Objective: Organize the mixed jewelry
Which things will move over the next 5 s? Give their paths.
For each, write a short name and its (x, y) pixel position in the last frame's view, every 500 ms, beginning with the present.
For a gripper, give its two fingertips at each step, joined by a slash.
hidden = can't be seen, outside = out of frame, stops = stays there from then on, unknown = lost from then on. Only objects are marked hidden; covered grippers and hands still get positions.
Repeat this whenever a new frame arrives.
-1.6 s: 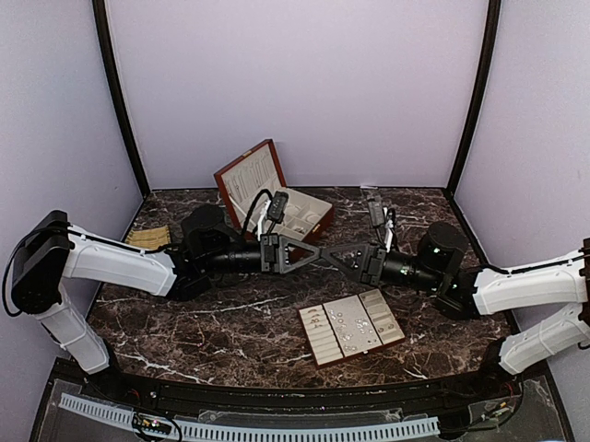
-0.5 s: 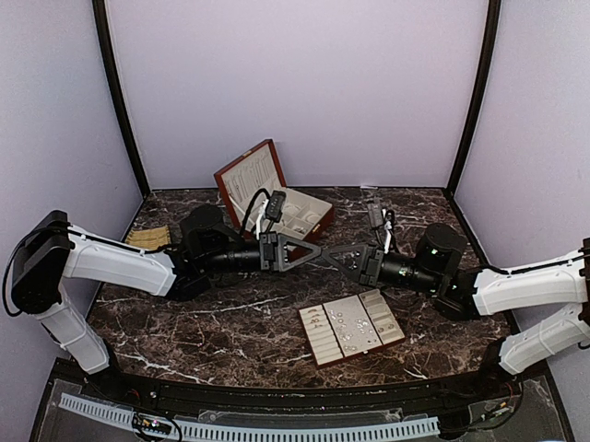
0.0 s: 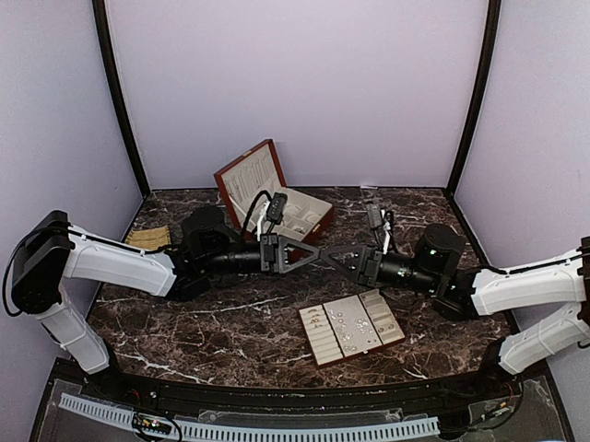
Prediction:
small stud earring: (320, 253) (319, 253) (318, 254) (316, 262) (308, 282) (309, 303) (309, 313) (309, 314) (310, 315) (310, 311) (311, 301)
robot's left gripper: (320, 254)/(320, 254) (320, 255)/(320, 255) (319, 256)/(319, 255) (314, 261)/(314, 261) (299, 280)/(305, 281) (301, 306)/(307, 310) (303, 310)/(307, 312) (305, 311)/(308, 313) (305, 312)/(308, 314) (307, 312)/(308, 312) (307, 303)/(307, 303)
robot's right gripper: (321, 255)/(323, 254) (317, 256)/(319, 255) (318, 256)/(319, 255) (322, 265)/(322, 265) (334, 272)/(337, 272) (348, 271)/(353, 272) (351, 271)/(356, 272) (352, 271)/(357, 272) (354, 272)/(358, 273) (355, 273)/(359, 274) (348, 277)/(351, 277)

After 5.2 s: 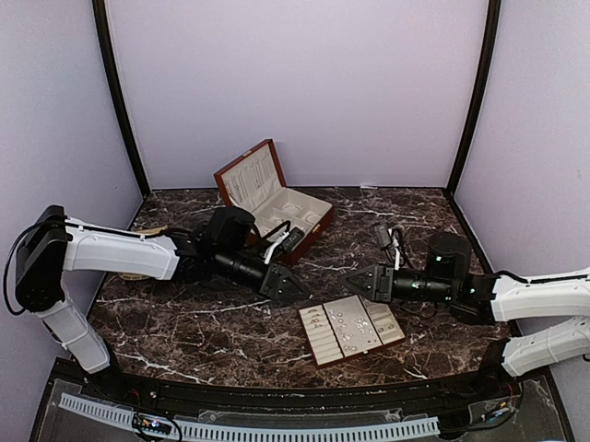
small stud earring: (312, 296) (314, 291) (314, 290) (314, 290) (320, 290) (339, 304) (355, 320) (359, 328) (355, 334) stops
robot's left gripper: (308, 296)/(308, 296) (311, 291)/(311, 291) (311, 290)/(311, 289) (311, 290)/(311, 290) (308, 293)/(310, 290) (296, 272)/(304, 274) (293, 290)/(302, 295) (292, 296)/(301, 304) stops
robot's right gripper: (339, 279)/(342, 279) (322, 290)/(324, 290) (317, 295)/(318, 295) (315, 292)/(315, 292) (319, 290)/(319, 290) (346, 308)/(346, 309) (363, 322)/(363, 322) (363, 327)/(363, 328) (357, 336)/(357, 336) (359, 331)/(359, 331) (360, 339)/(360, 339)

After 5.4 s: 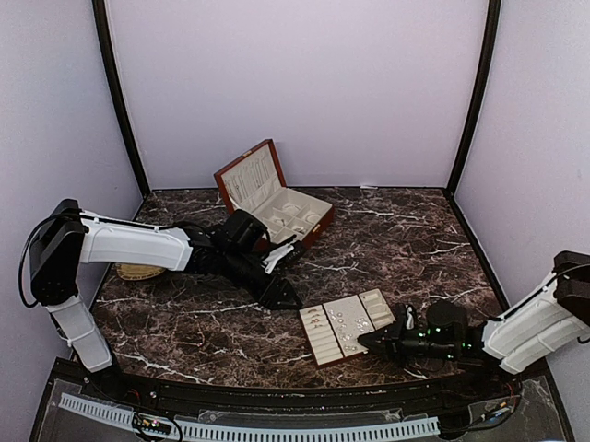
robot's right gripper: (359, 339)/(359, 339) (361, 340)/(361, 340) (360, 342)/(360, 343) (361, 341)/(361, 342) (362, 341)/(362, 341) (361, 342)/(361, 342) (362, 342)/(362, 343) (364, 344)/(364, 344) (367, 344)/(368, 347) stops

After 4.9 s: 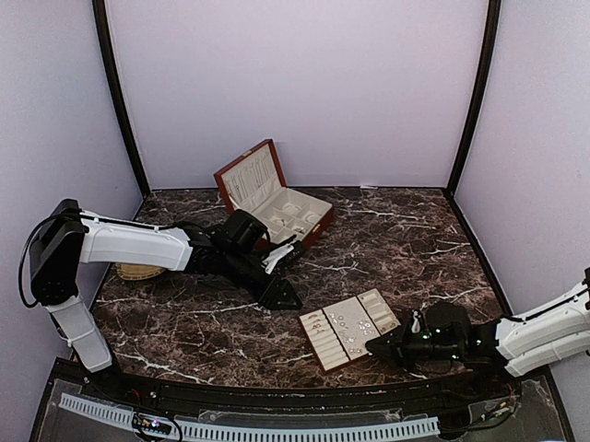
red-brown jewelry box: (274, 203) (274, 203) (274, 203) (274, 203) (274, 203) (274, 203) (274, 203) (273, 206) (270, 212) (269, 215) (274, 220)
robot's left gripper: (291, 299)/(301, 307) (291, 299)/(301, 307) (288, 298)/(298, 306) (277, 271)/(290, 279) (252, 241)/(268, 236) (255, 246)/(273, 234) (258, 246)/(278, 235) (252, 247)/(267, 241) (223, 248)/(239, 245) (228, 248)/(246, 246) (233, 253)/(241, 252)
robot's right gripper: (368, 348)/(369, 351) (371, 350)/(372, 352) (378, 349)/(387, 358) (384, 302)/(403, 315) (364, 249)/(395, 256) (376, 202)/(404, 207) (386, 207)/(411, 213) (395, 211)/(422, 216) (395, 216)/(422, 222) (391, 223)/(417, 230) (386, 228)/(412, 234)

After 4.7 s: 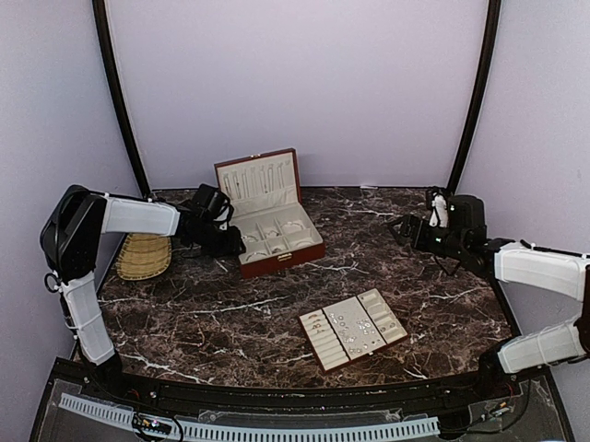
red-brown jewelry box: (269, 215) (278, 224) (291, 235) (299, 240) stops
thin gold chain necklace: (198, 341) (198, 341) (198, 341) (198, 341) (198, 341) (198, 341) (199, 341) (203, 339) (224, 334) (255, 323) (275, 315)
robot's left gripper: (231, 252)/(244, 250) (234, 256)/(241, 256) (251, 270)/(259, 271) (230, 253)/(250, 256) (194, 308)/(209, 307) (194, 330)/(207, 328) (200, 331)/(205, 330) (210, 327)/(211, 327) (235, 320)/(236, 320) (265, 303)/(265, 303) (274, 290)/(274, 291)
robot's right gripper: (389, 226)/(414, 233) (383, 230)/(410, 237) (381, 230)/(408, 236) (382, 224)/(409, 230) (380, 225)/(407, 230) (379, 225)/(406, 230) (381, 230)/(408, 235) (385, 227)/(412, 233) (385, 227)/(411, 233) (379, 229)/(403, 232) (358, 245)/(380, 240)

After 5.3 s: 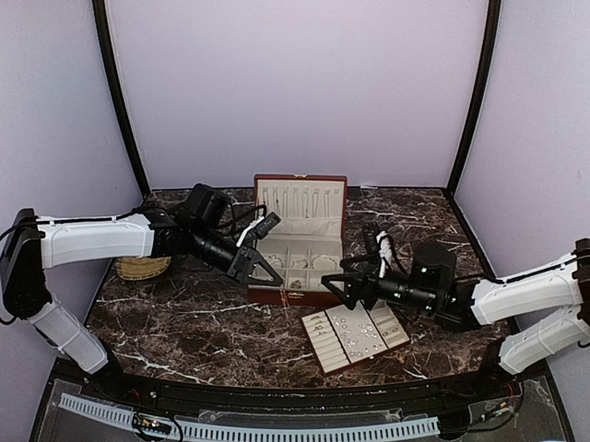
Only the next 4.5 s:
thin gold chain necklace: (285, 308) (284, 310) (283, 310) (284, 308) (286, 305) (299, 269) (323, 226) (345, 211) (358, 207) (357, 209)
robot's left gripper: (280, 283)/(280, 283) (280, 286)/(280, 286) (279, 286)/(280, 286) (279, 286)/(280, 286) (279, 283)/(281, 284) (267, 244)/(277, 254) (276, 222)/(288, 231) (306, 202)/(315, 213) (322, 216)/(326, 224) (322, 219)/(324, 224)
robot's right gripper: (323, 279)/(341, 263) (289, 283)/(302, 270) (282, 293)/(292, 282) (275, 294)/(285, 283) (280, 280)/(280, 280) (296, 237)/(297, 237) (328, 190)/(329, 190) (354, 174)/(355, 174) stops

